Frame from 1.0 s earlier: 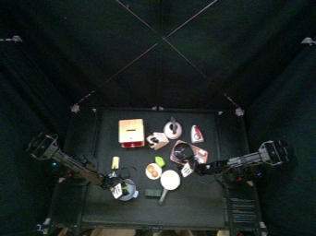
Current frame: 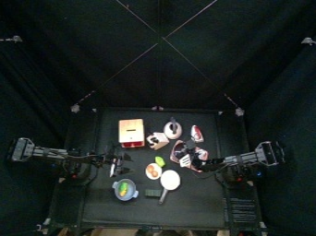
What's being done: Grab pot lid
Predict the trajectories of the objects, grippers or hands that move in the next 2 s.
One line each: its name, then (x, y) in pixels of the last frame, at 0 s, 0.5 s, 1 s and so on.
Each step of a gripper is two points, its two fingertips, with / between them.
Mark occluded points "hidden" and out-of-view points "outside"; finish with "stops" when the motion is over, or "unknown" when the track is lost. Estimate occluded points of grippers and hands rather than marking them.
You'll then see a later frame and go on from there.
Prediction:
robot's left gripper: (135, 162)/(133, 173) (132, 165)/(128, 176) (128, 168)/(124, 179) (127, 169)/(123, 180) (124, 169)/(121, 179)

